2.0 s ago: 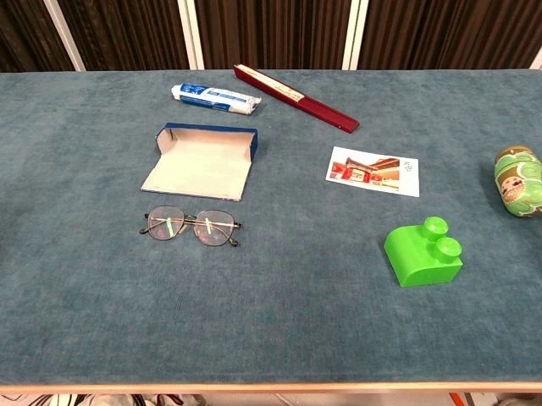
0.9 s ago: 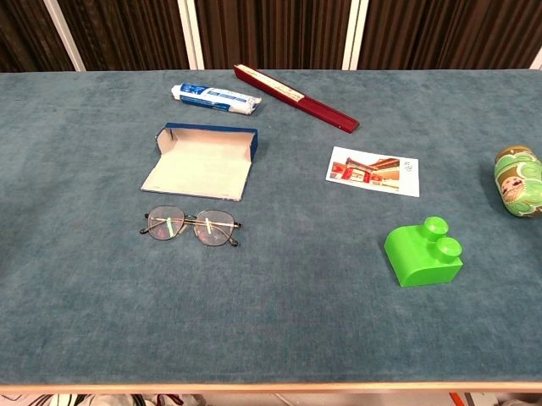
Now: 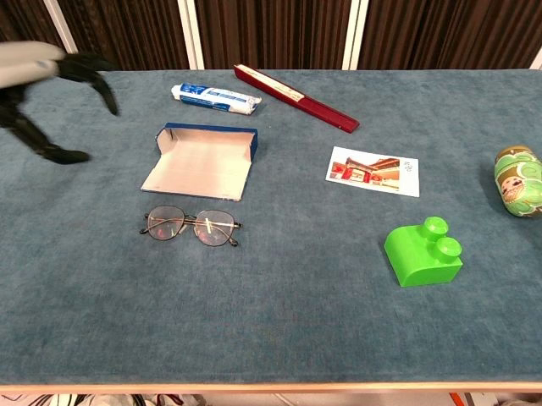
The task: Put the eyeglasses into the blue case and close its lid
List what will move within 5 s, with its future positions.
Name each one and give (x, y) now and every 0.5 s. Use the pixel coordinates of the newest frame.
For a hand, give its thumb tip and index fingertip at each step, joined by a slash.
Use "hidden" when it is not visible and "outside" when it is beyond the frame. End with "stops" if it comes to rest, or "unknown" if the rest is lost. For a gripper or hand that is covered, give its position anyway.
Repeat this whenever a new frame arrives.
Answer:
wire-frame eyeglasses: (191, 226) (191, 226) (191, 226) (191, 226) (191, 226) (188, 224) (188, 224) (187, 222) (186, 222) (185, 217) (191, 195)
five-fingered robot hand: (87, 157)/(116, 113) (180, 199)/(194, 173) (180, 211)/(191, 190) (185, 217)/(195, 201) (189, 222)/(194, 211) (190, 219)/(191, 211) (189, 219)/(191, 212) (187, 218)/(190, 213) (185, 217)/(188, 212) (185, 211)/(187, 207) (190, 191)/(192, 186)

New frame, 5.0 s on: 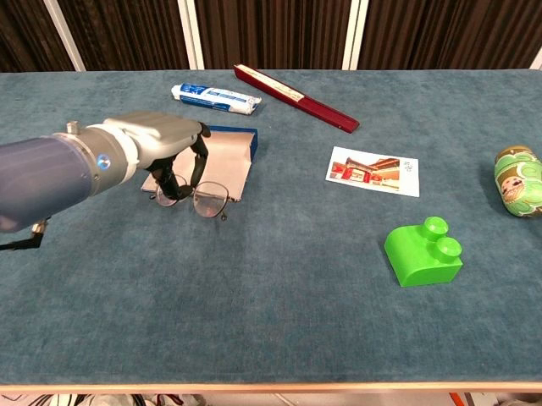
wire-frame eyeglasses: (191, 195) (193, 163) (196, 151) (203, 153) (202, 152) (208, 151) stops
five-fingered robot hand: (190, 191)/(192, 186) (189, 159)/(193, 154) (191, 150)/(195, 144) (199, 152)/(203, 146) (200, 151)/(204, 145) (205, 150)/(210, 144) (204, 148)/(208, 142) (207, 148)/(211, 140) (213, 143)/(218, 125) (207, 154)/(209, 124) (181, 173)/(175, 161)

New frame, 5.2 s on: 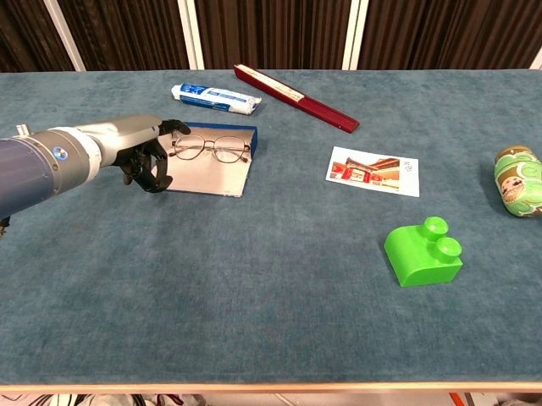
five-fingered robot hand: (170, 180)/(161, 176) (179, 175)/(170, 172) (186, 175)/(176, 171) (189, 177)/(179, 172) (192, 178)/(182, 173) (194, 179)/(184, 173) (195, 177)/(185, 172) (194, 175)/(185, 169) (196, 173)/(187, 168) (199, 176)/(191, 168) (186, 188)/(189, 156)

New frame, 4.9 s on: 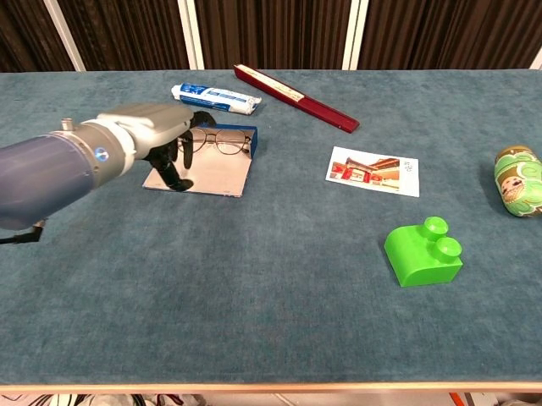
wire-frame eyeglasses: (210, 141) (210, 141) (210, 141) (210, 141) (211, 140) (214, 136) (216, 132) (216, 132) (216, 132) (215, 132) (206, 138)
blue glasses case: (203, 159) (203, 159) (203, 159) (203, 159) (204, 157) (208, 149) (211, 140) (211, 138) (210, 139) (208, 139) (198, 144)
five-fingered robot hand: (191, 184)/(187, 167) (173, 198)/(189, 138) (172, 200)/(188, 146) (179, 199)/(194, 148) (185, 194)/(198, 148) (189, 184)/(204, 143) (190, 173)/(208, 139) (194, 168)/(207, 148) (188, 163)/(196, 149) (185, 163)/(191, 149) (175, 162)/(180, 148)

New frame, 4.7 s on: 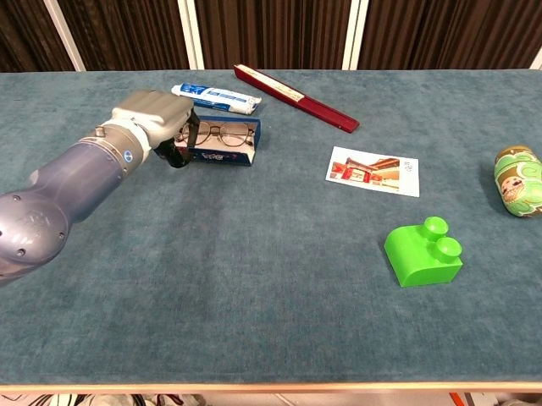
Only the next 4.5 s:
wire-frame eyeglasses: (215, 133) (200, 141) (189, 148) (191, 146) hidden hidden hidden hidden hidden hidden
blue glasses case: (207, 140) (192, 147) (181, 153) (186, 148) (188, 141) (188, 138) (189, 136) (190, 138) stops
five-fingered robot hand: (184, 163)/(190, 150) (170, 162)/(174, 147) (160, 160)/(164, 144) (170, 149)/(174, 133) (173, 135)/(175, 119) (174, 129)/(175, 113) (177, 129)/(179, 111) (180, 132)/(188, 99) (180, 127)/(192, 69) (178, 121)/(191, 55)

